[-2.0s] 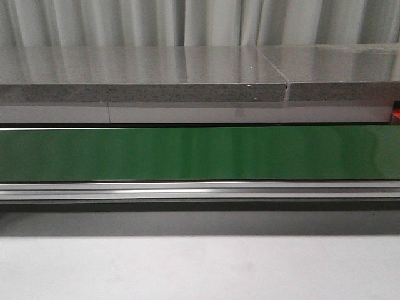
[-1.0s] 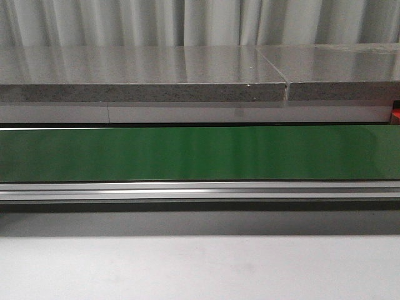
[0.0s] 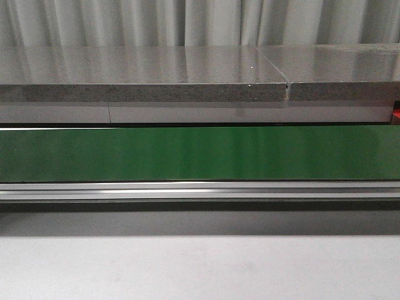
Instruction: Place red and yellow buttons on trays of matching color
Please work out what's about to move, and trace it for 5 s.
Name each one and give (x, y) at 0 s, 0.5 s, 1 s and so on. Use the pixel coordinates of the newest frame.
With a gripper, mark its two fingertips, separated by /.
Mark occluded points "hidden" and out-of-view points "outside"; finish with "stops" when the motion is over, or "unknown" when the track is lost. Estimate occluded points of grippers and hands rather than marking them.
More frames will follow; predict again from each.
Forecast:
yellow push button: hidden hidden (1, 154) (6, 147) (14, 138) (29, 136) (47, 136) (64, 136) (81, 135) (101, 135) (121, 135)

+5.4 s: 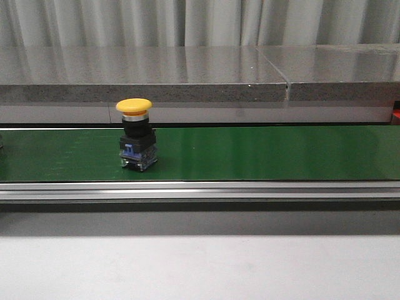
yellow push button: (137, 134) (154, 134) (171, 134) (188, 134) (206, 134) (224, 133) (242, 133) (259, 115) (339, 72) hidden hidden
red push button: (1, 141) (7, 134) (14, 128) (22, 123) (38, 123) (54, 123) (70, 123) (86, 122) (103, 122) (120, 122) (136, 122)
robot's right gripper: outside outside outside outside (306, 8)/(347, 9) (250, 61)/(284, 60) (229, 110)/(261, 107) (234, 111)/(255, 109) (319, 31)/(344, 35) outside outside

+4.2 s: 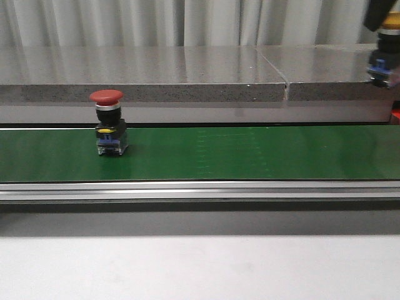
red push button: (110, 122) (126, 122) (142, 122) (158, 122) (176, 122) (193, 122) (208, 122) (223, 121) (232, 121) hidden hidden
robot's right gripper: (380, 25)/outside outside outside outside outside (377, 33)/outside (266, 59)/(301, 63) (217, 110)/(246, 108) (218, 107)/(235, 105) (318, 48)/(339, 52) outside

